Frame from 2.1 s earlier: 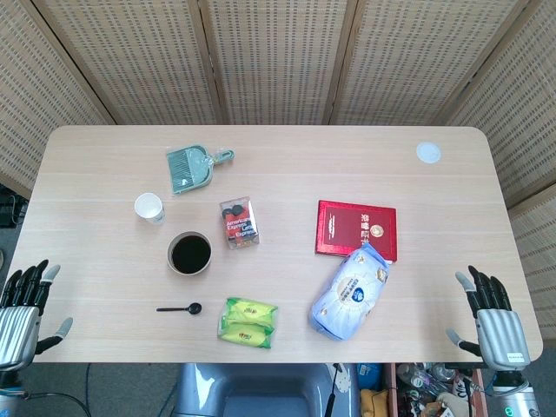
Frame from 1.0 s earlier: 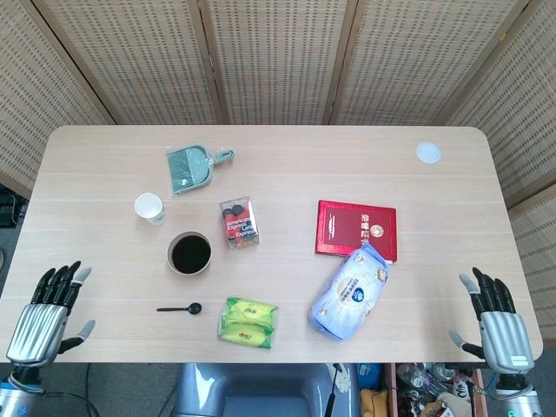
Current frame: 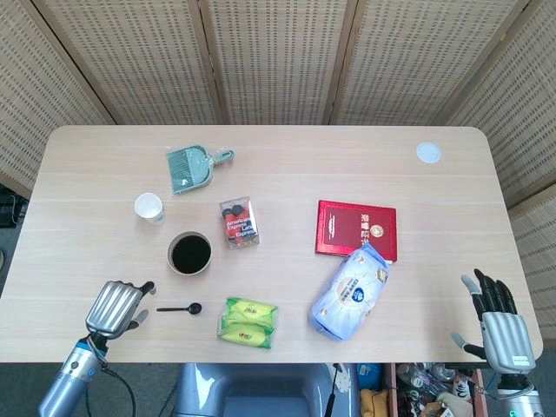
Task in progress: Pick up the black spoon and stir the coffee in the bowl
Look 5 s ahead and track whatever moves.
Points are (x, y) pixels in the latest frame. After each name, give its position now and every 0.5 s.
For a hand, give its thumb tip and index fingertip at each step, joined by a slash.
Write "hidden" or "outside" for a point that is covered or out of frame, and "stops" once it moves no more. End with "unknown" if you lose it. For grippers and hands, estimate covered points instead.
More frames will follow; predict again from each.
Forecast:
black spoon: (180, 309) (180, 309) (180, 309) (180, 309) (180, 309) (180, 310) (178, 311) (169, 307) (163, 287) (162, 264) (171, 251)
left robot hand: (147, 311)/(154, 290) (156, 311)/(160, 295) (161, 313)/(165, 300) (164, 312)/(168, 303) (164, 312)/(169, 304) (165, 312)/(169, 305) (163, 312)/(166, 305) (152, 308)/(156, 301) (144, 286)/(150, 278) (143, 262)/(150, 252) (159, 250)/(166, 240)
right robot hand: (453, 334)/(463, 276) (455, 335)/(464, 277) (457, 335)/(467, 278) (459, 337)/(471, 279) (461, 337)/(472, 281) stops

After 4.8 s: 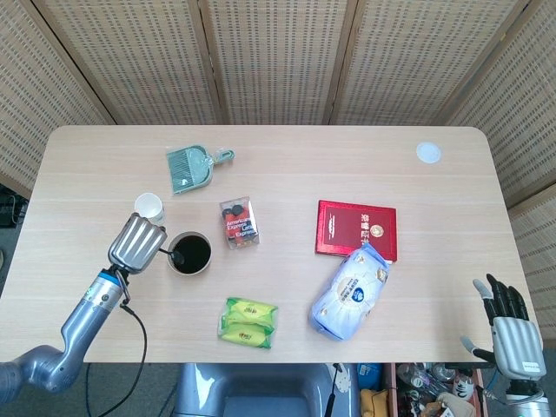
black spoon: (169, 253) (175, 248) (183, 251) hidden hidden hidden hidden hidden hidden hidden hidden
left robot hand: (156, 251)/(162, 242) (164, 248)/(170, 239) (176, 246)/(183, 238) (186, 248)/(193, 242) (186, 243)/(193, 236) (190, 249)/(197, 242) (185, 244)/(192, 237) (193, 248)/(200, 241) (188, 245)/(195, 238) (195, 243)/(202, 236) (180, 247)/(187, 240)
right robot hand: (461, 337)/(474, 281) (463, 338)/(476, 281) (465, 340)/(478, 282) (469, 341)/(483, 284) stops

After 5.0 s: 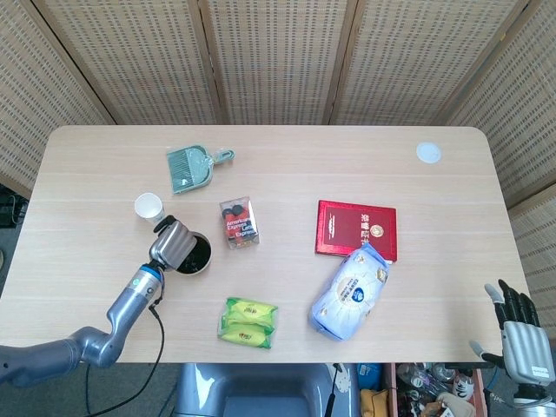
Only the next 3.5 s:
left robot hand: (180, 247)/(187, 240) (188, 243)/(195, 236) (184, 248)/(191, 241) (185, 246)/(192, 239) (185, 246)/(192, 237) (178, 248)/(189, 224) (148, 260)/(159, 218) (115, 291)/(110, 236)
right robot hand: (471, 341)/(486, 285) (473, 342)/(490, 287) (473, 342)/(489, 286) (474, 342)/(490, 286) (474, 342)/(491, 286) (472, 341)/(489, 284) (468, 338)/(483, 281) (462, 335)/(475, 277)

